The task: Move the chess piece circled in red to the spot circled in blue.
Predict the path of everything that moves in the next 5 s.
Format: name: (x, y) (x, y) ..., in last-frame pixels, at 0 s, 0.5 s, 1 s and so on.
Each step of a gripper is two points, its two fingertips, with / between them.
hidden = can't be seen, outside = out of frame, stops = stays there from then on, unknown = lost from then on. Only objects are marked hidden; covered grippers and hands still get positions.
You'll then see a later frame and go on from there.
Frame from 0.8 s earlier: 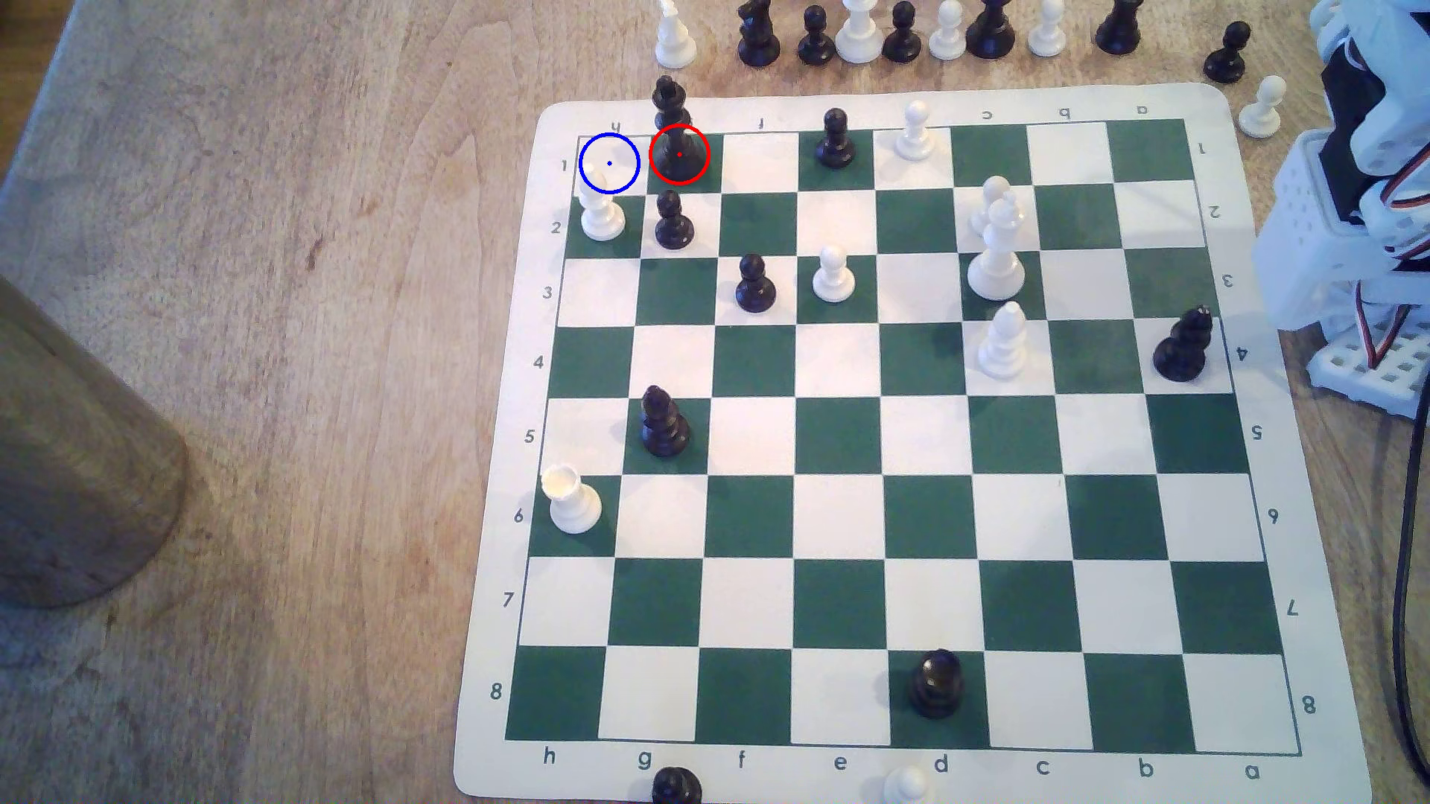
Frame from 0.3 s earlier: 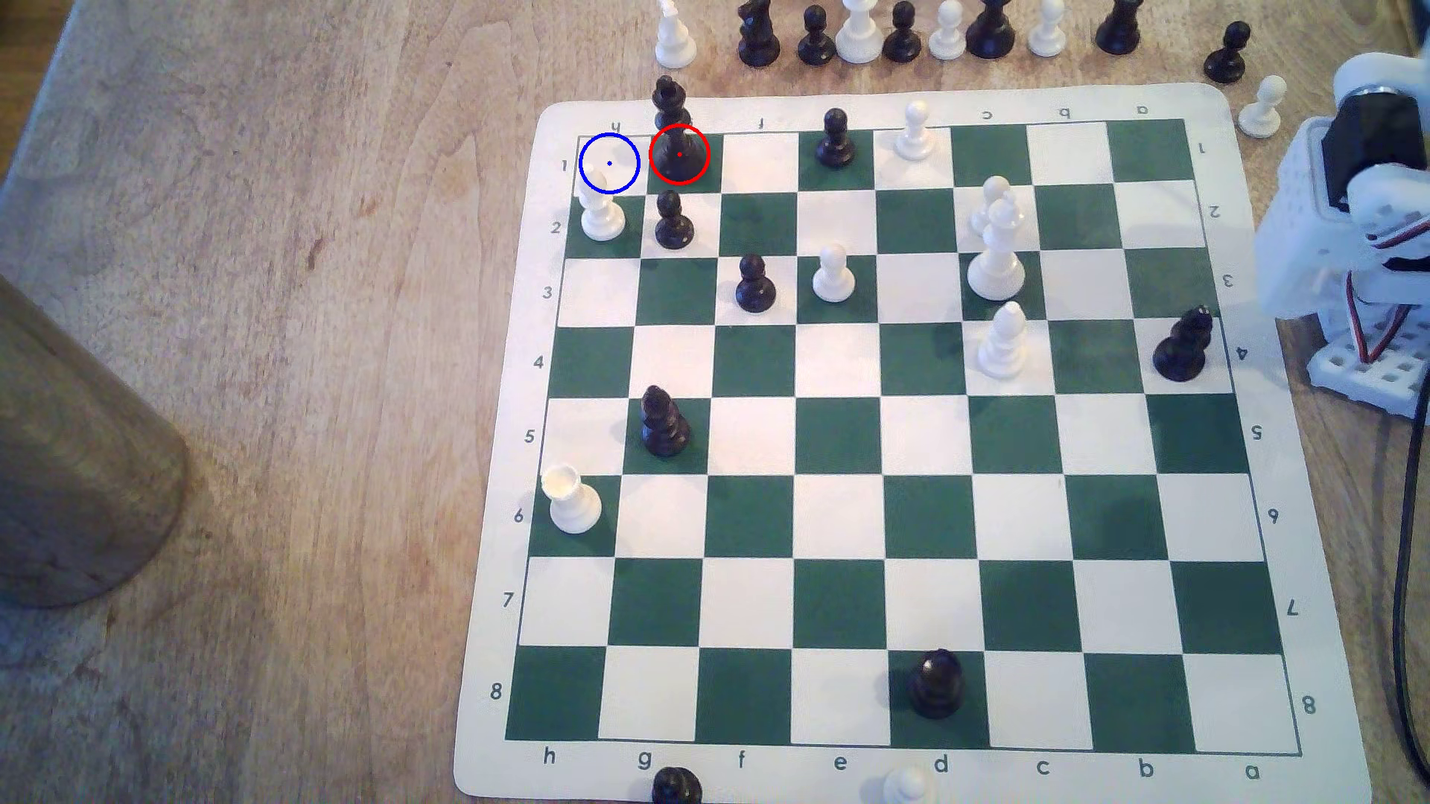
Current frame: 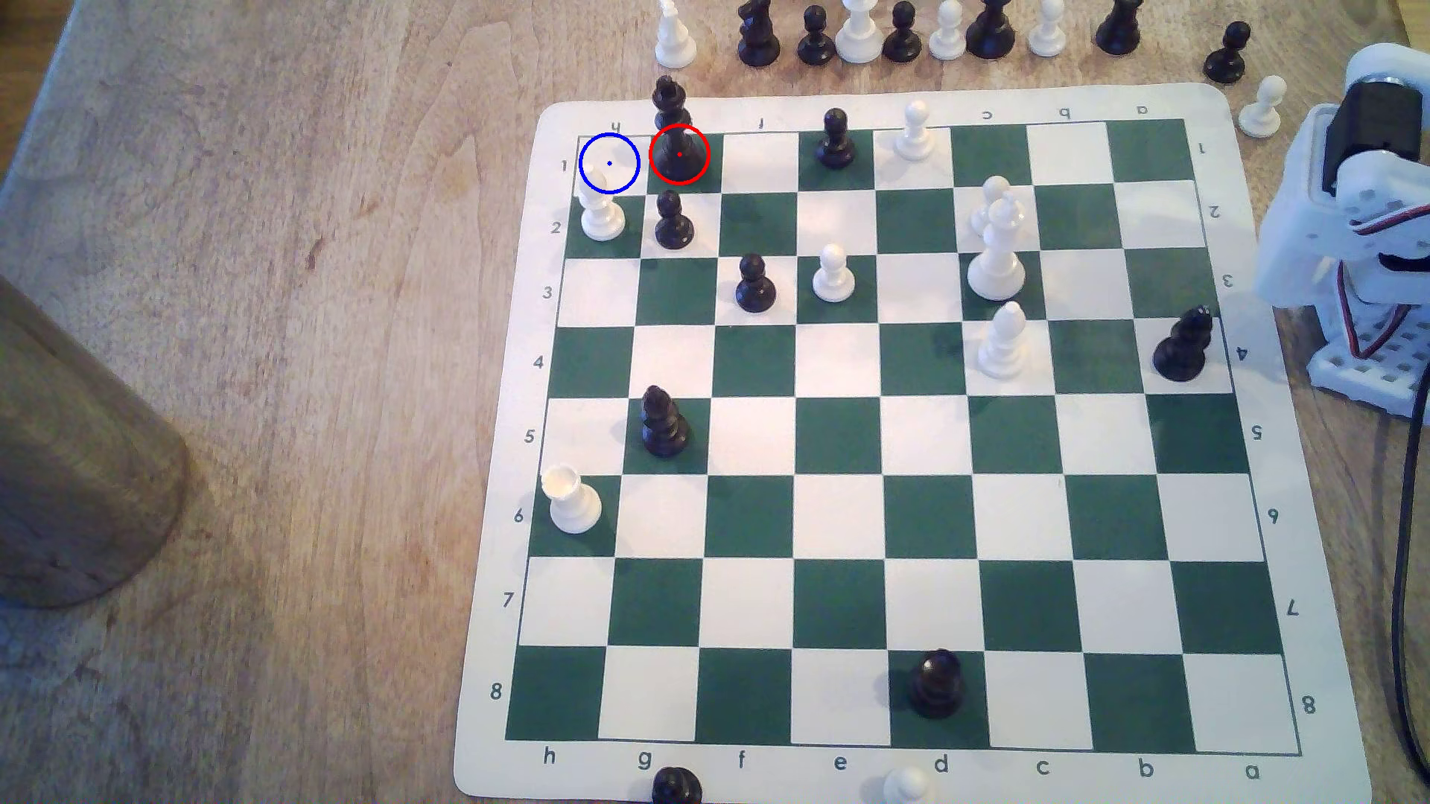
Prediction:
gripper: outside outside (945, 59)/(936, 97) (772, 30)/(757, 61) (710, 46)/(694, 71) (700, 64)/(676, 102) (689, 94)/(663, 129) (673, 98)/(648, 133) (664, 89)/(641, 122) (678, 96)/(654, 130) (684, 99)/(665, 127)

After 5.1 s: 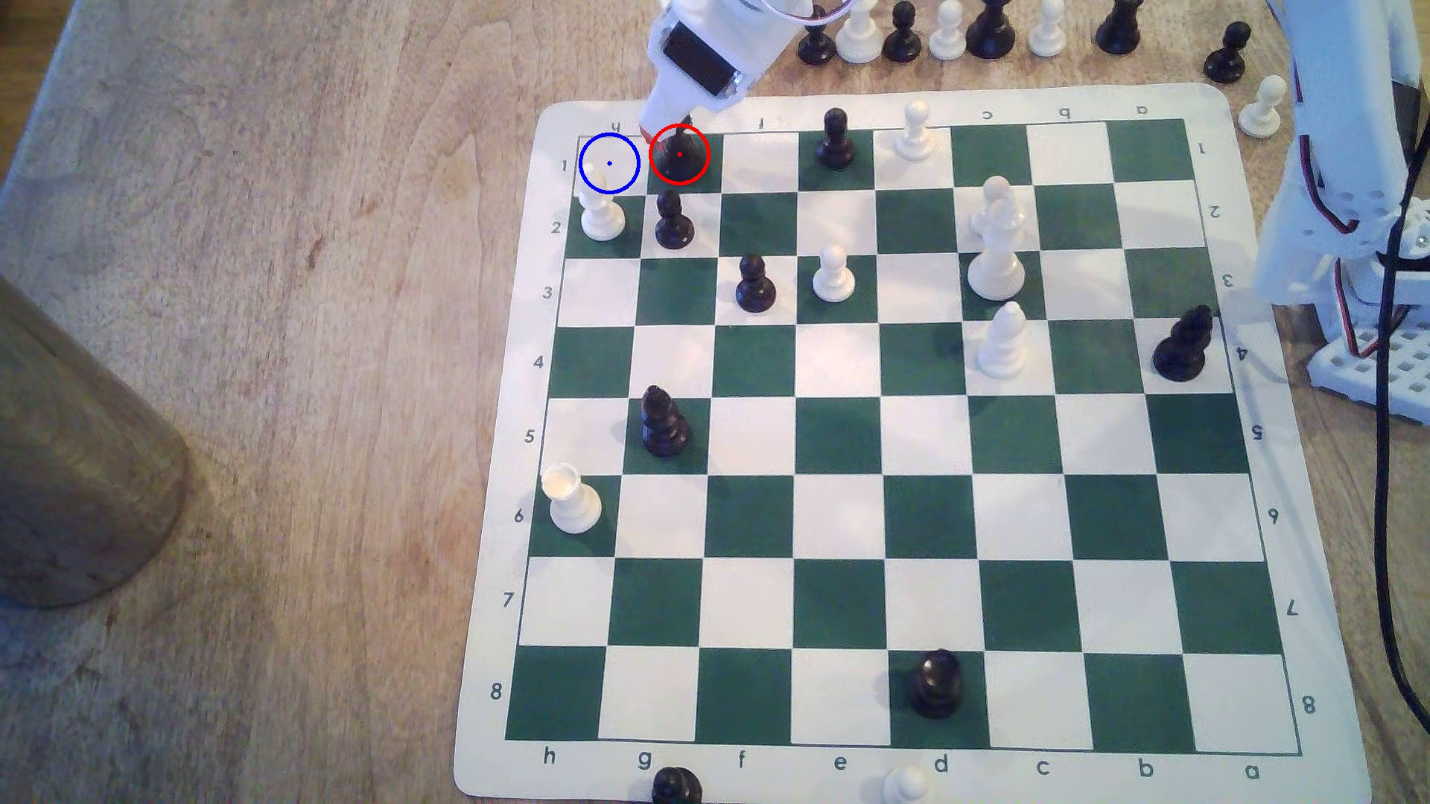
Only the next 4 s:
black chess king: (677, 132) (679, 130) (643, 107) (607, 85) (592, 101) (602, 122) (612, 130) stops
gripper: (684, 99)/(666, 125) (679, 95)/(669, 110) (687, 97)/(681, 106) outside/(619, 7) (590, 67)/(584, 76) (613, 92)/(607, 101) (618, 100)/(612, 109) (624, 109)/(601, 142) (623, 87)/(597, 120)

